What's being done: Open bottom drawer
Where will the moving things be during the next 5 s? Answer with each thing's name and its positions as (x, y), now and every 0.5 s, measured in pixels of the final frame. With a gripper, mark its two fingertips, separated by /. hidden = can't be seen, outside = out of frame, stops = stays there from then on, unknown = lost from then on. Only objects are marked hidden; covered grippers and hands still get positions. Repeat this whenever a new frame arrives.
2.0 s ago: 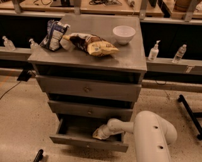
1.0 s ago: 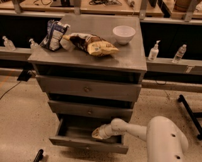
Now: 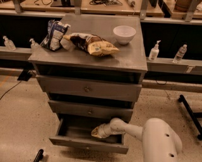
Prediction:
gray wooden drawer: (89, 135) (89, 136) (89, 138) (89, 139) stops
white gripper with yellow fingers: (91, 134)/(92, 135) (91, 138)/(91, 139) (91, 141)/(91, 142) (91, 142)/(92, 143) (91, 142)/(92, 144) (91, 139)/(91, 141) (90, 136)/(91, 138) (91, 135)/(91, 137) (93, 139)/(93, 140) (95, 143)/(95, 144) (95, 144)/(95, 146)

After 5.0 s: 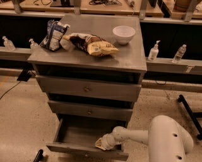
white gripper with yellow fingers: (95, 144)/(95, 146) (95, 144)/(95, 146) (95, 144)/(95, 146) (95, 144)/(95, 146) (95, 144)/(95, 146) (95, 144)/(95, 145) (94, 144)/(94, 145) (94, 141)/(94, 142) (95, 133)/(95, 135) (96, 128)/(96, 129) (98, 126)/(98, 128)

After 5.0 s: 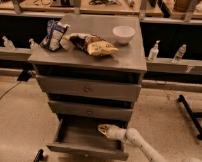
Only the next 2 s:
white gripper with yellow fingers: (98, 126)/(98, 128) (97, 127)/(97, 128) (97, 127)/(95, 130) (100, 120)/(94, 138) (104, 118)/(94, 143)

